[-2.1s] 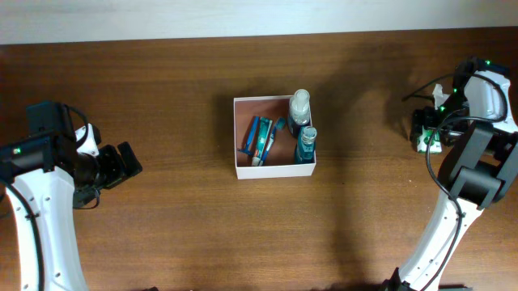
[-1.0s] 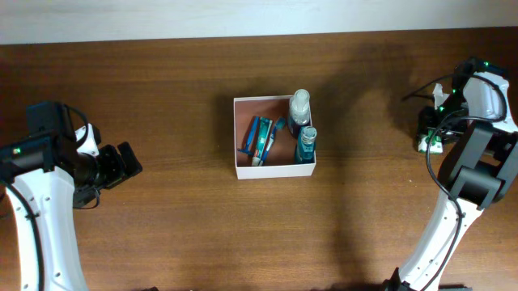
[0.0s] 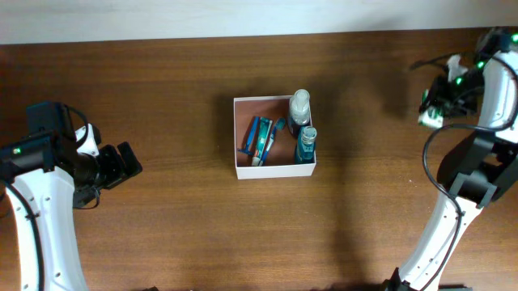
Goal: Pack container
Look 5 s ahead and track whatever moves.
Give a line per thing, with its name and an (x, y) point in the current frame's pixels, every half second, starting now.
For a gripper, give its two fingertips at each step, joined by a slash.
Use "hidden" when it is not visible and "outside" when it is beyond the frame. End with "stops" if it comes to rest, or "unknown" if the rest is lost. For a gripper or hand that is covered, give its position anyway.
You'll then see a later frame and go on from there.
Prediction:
small green and white box: (432, 111) (397, 69) (335, 77) (285, 109) (273, 127) (271, 132) (274, 133) hidden (274, 125) stops
robot's right gripper: (422, 110)/(433, 114) (382, 69)/(393, 73) (297, 88)/(312, 85) (263, 107)/(277, 106) (260, 126)/(273, 125) (261, 131)/(273, 130) (266, 131)/(281, 130) (265, 130)/(285, 130) (261, 119)/(281, 119) (260, 116)/(269, 115) (255, 126)/(255, 126)

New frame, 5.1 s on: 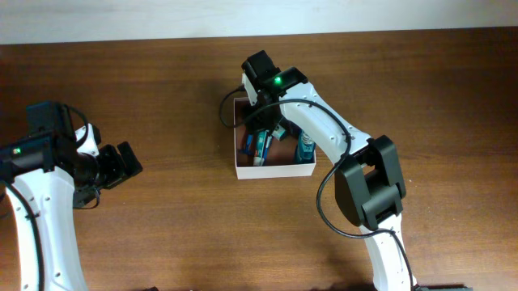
robot's right gripper: (254, 125)/(254, 125) (256, 131)/(256, 131) (264, 122)/(264, 122) (260, 89)/(264, 88) (318, 35)/(369, 31) (398, 121)/(461, 121) (414, 199)/(474, 192) (415, 201)/(478, 192) (419, 182)/(478, 186) (401, 175)/(453, 179) (390, 163)/(439, 164)

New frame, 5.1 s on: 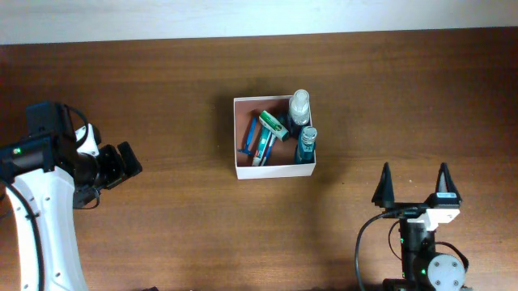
robot's left gripper: (103, 190)/(141, 167) (103, 190)/(141, 167) (103, 190)/(141, 167) (103, 190)/(141, 167) (102, 184)/(140, 162) (149, 134)/(190, 139) (166, 166)/(208, 184) (158, 177)/(200, 189) (150, 182)/(192, 190) stops
robot's right gripper: (388, 164)/(436, 165) (383, 167)/(428, 171) (377, 174)/(421, 178) stops

